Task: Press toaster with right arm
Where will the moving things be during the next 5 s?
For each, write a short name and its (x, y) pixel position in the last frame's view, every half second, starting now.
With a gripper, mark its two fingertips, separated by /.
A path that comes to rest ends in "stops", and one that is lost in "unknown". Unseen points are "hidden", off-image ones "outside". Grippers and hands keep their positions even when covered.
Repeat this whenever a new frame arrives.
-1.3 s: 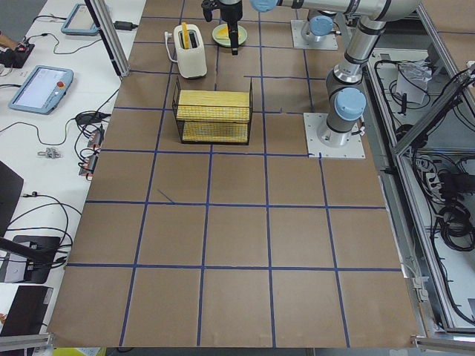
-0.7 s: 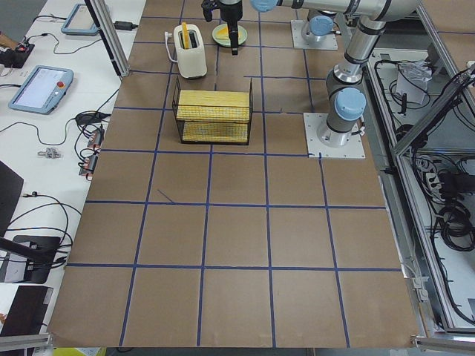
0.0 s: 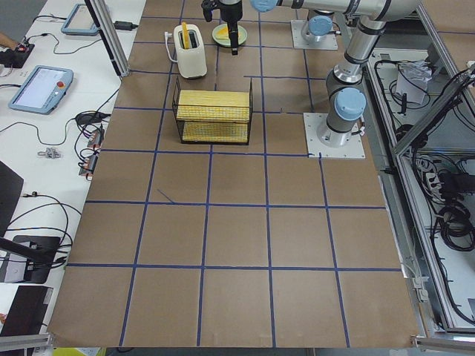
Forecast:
left gripper: outside outside (192, 5)/(194, 5) (189, 12)/(191, 12) (185, 18)/(188, 18) (184, 21)/(187, 21) (184, 24)/(186, 24) (183, 26)/(185, 26) (182, 27)/(184, 27) (180, 29)/(183, 29) outside

